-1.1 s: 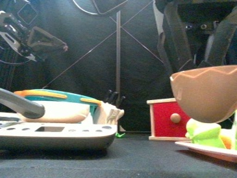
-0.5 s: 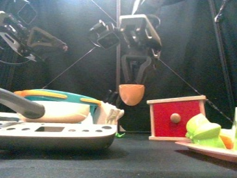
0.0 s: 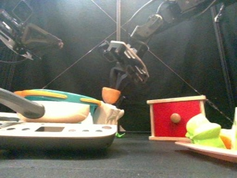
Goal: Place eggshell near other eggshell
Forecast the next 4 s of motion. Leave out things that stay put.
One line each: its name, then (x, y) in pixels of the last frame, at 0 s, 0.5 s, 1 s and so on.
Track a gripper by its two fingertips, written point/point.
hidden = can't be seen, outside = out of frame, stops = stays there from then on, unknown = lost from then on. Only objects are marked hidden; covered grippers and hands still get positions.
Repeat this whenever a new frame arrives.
orange-brown toy eggshell half: (111, 95) (102, 111) (103, 117) (102, 120) (103, 121) (101, 124) (99, 127) (98, 127) hidden
left gripper: (62, 44)/(60, 47) (60, 50)/(58, 52) (60, 51)/(58, 53) (59, 51)/(57, 54) (59, 54)/(57, 56) (59, 55)/(57, 57) stops
right gripper: (112, 92)/(116, 93) (104, 108)/(109, 110) (104, 115)/(109, 117) (104, 118)/(109, 120) (104, 119)/(109, 120) (104, 120)/(111, 122) (106, 122)/(112, 123) (107, 117)/(112, 119) (107, 113)/(112, 115)

